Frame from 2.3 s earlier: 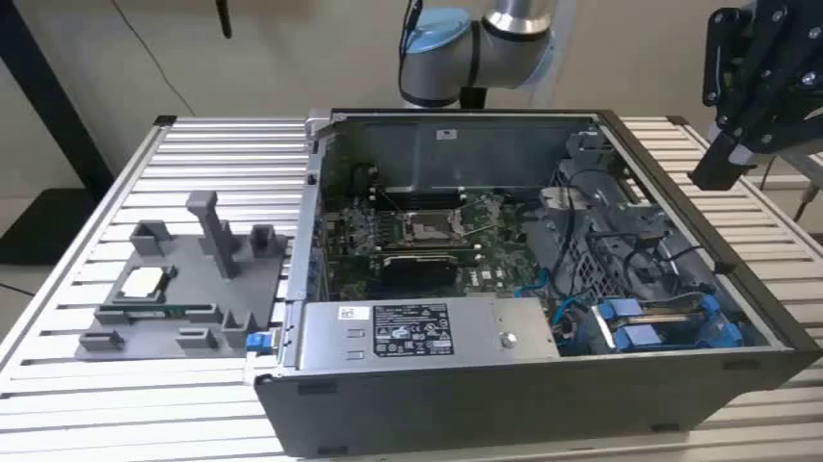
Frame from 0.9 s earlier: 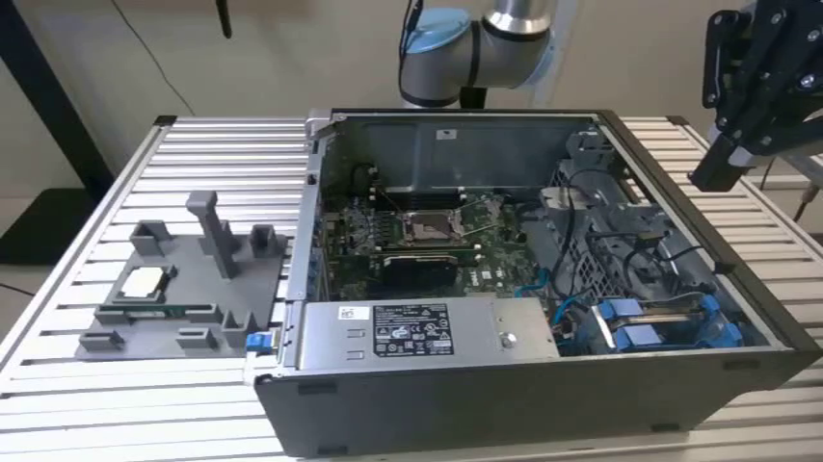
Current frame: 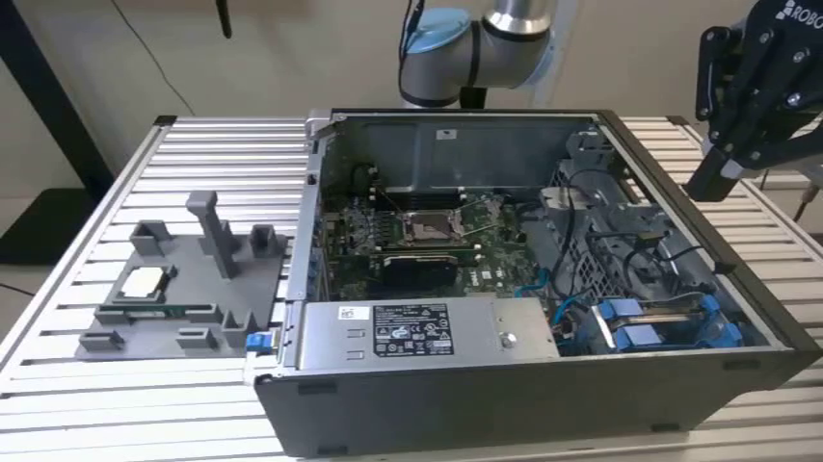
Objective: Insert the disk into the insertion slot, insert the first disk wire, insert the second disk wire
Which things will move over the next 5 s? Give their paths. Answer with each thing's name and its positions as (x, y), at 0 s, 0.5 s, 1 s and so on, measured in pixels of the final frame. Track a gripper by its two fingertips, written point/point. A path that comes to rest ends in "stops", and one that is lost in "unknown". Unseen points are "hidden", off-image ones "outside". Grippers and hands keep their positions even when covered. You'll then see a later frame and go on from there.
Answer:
gripper: (701, 195)/(701, 196) (690, 196)/(698, 205) (677, 187)/(701, 217) (669, 183)/(700, 225) (664, 186)/(693, 228) (660, 189)/(687, 231) (656, 194)/(682, 235) (652, 197)/(677, 239) (651, 198)/(676, 240) stops

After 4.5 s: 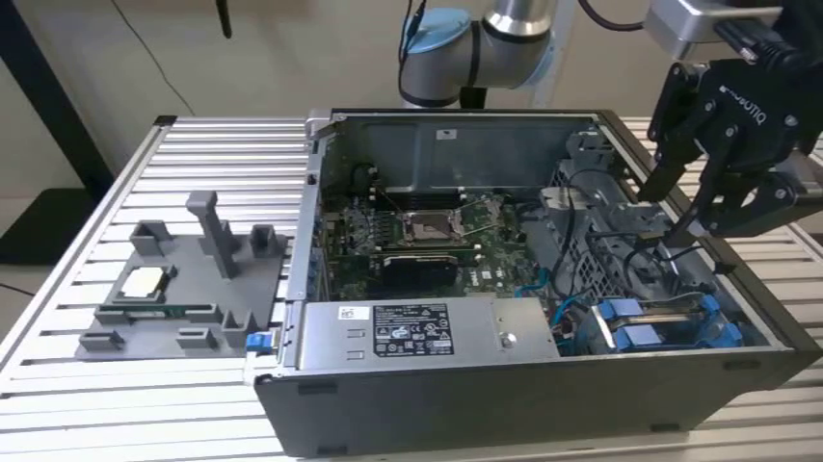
gripper: (650, 199)/(675, 241) (647, 201)/(671, 242) (645, 200)/(668, 242) (645, 201)/(668, 242) (645, 201)/(668, 243) (643, 200)/(665, 242) (642, 200)/(663, 242) (642, 205)/(663, 247) (640, 210)/(660, 252) (639, 214)/(659, 256) (640, 221)/(657, 258)

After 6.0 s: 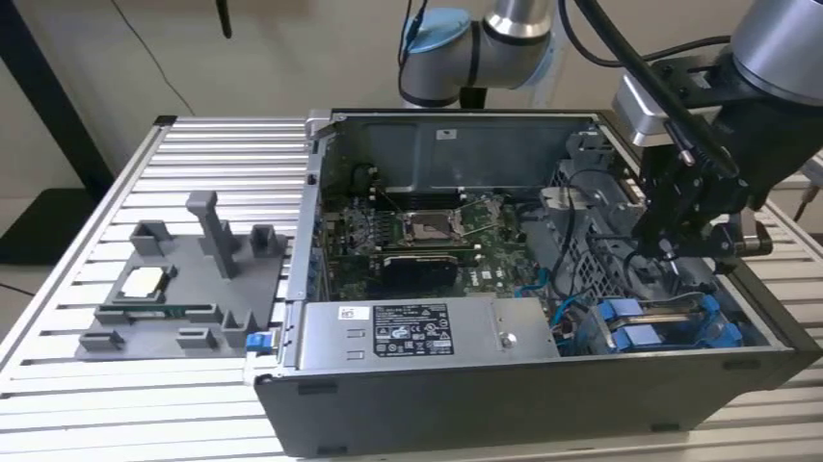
black disk cable with connector: (625, 237) (625, 238) (625, 239) (625, 239) (624, 242) (623, 245) (623, 249) (623, 253) (622, 258) stops
gripper: (643, 234)/(652, 252) (645, 238)/(652, 251) (646, 240)/(651, 249) (646, 240)/(651, 249) (647, 244)/(651, 252) (649, 251)/(653, 259) (650, 258)/(655, 267) (651, 266)/(656, 274) (652, 272)/(657, 281) (652, 278)/(658, 286) (653, 283)/(658, 291)

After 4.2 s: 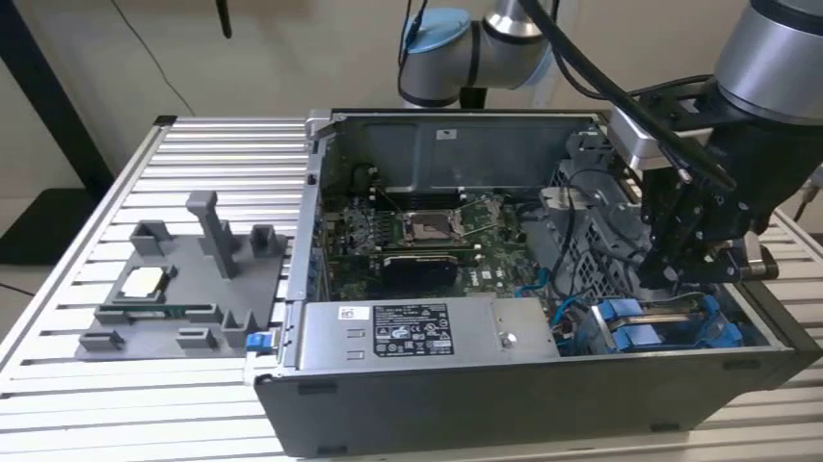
black disk cable with connector: (622, 259) (622, 262) (622, 263) (622, 263) (622, 265) (625, 268) (630, 273) (632, 274) stops
gripper: (652, 275)/(657, 283) (653, 280)/(658, 288) (653, 284)/(659, 292) (653, 284)/(658, 292) (652, 286)/(658, 295) (659, 290)/(665, 298) (673, 291)/(678, 300) (679, 292)/(685, 301) stops

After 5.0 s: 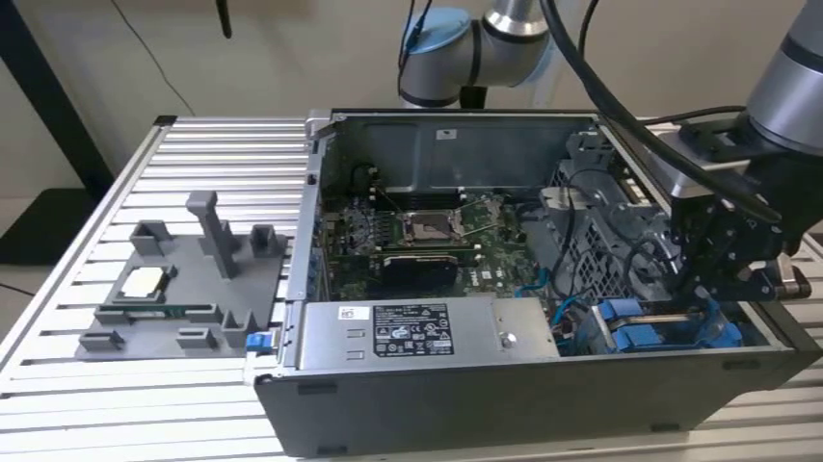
gripper: (682, 293)/(688, 301) (681, 293)/(687, 301) (680, 292)/(685, 300) (680, 293)/(685, 301) (678, 296)/(684, 305) (675, 294)/(685, 309) (682, 282)/(692, 297) (690, 270)/(701, 285) (700, 257)/(711, 272) (704, 252)/(716, 266) (704, 251)/(716, 266)

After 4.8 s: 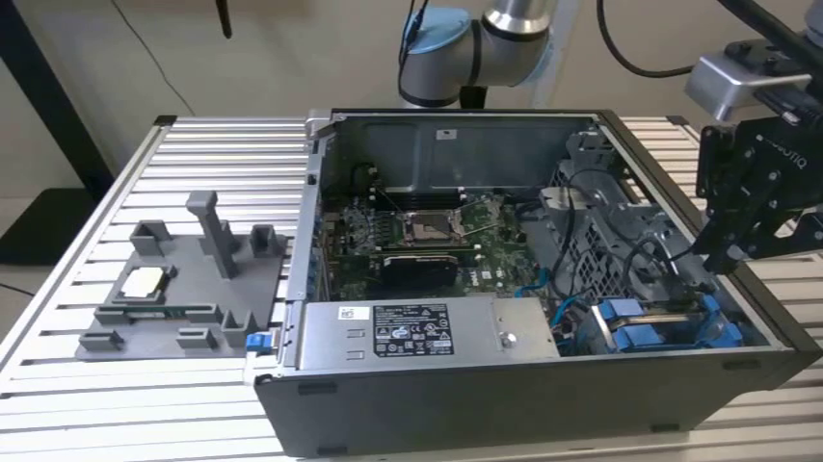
gripper: (704, 251)/(716, 266) (706, 251)/(718, 266) (712, 251)/(725, 266) (721, 251)/(733, 265) (729, 250)/(741, 265) (735, 250)/(748, 265) stops

